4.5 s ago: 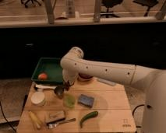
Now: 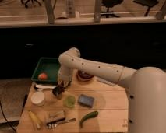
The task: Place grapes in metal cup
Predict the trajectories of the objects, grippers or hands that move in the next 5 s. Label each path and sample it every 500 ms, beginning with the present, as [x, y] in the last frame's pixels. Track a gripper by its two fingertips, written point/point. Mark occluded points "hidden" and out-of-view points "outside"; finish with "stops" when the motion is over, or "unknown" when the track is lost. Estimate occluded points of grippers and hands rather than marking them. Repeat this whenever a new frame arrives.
robot's right gripper: [62, 87]/[61, 86] [62, 87]/[61, 86] [61, 86]/[60, 86] [60, 86]/[59, 86] [59, 86]/[58, 86] [60, 85]/[59, 85] [61, 84]/[60, 83] [59, 84]/[58, 84] [60, 85]/[57, 84] [65, 86]/[51, 82] [67, 87]/[49, 81]

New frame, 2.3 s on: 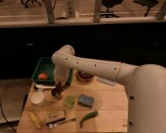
robot's right gripper: [60, 86]/[59, 85] [61, 84]/[59, 84] [60, 84]/[59, 84] [59, 84]/[58, 84] [63, 86]/[54, 83] [67, 87]/[49, 81] [67, 87]/[49, 81] [67, 86]/[49, 81] stops

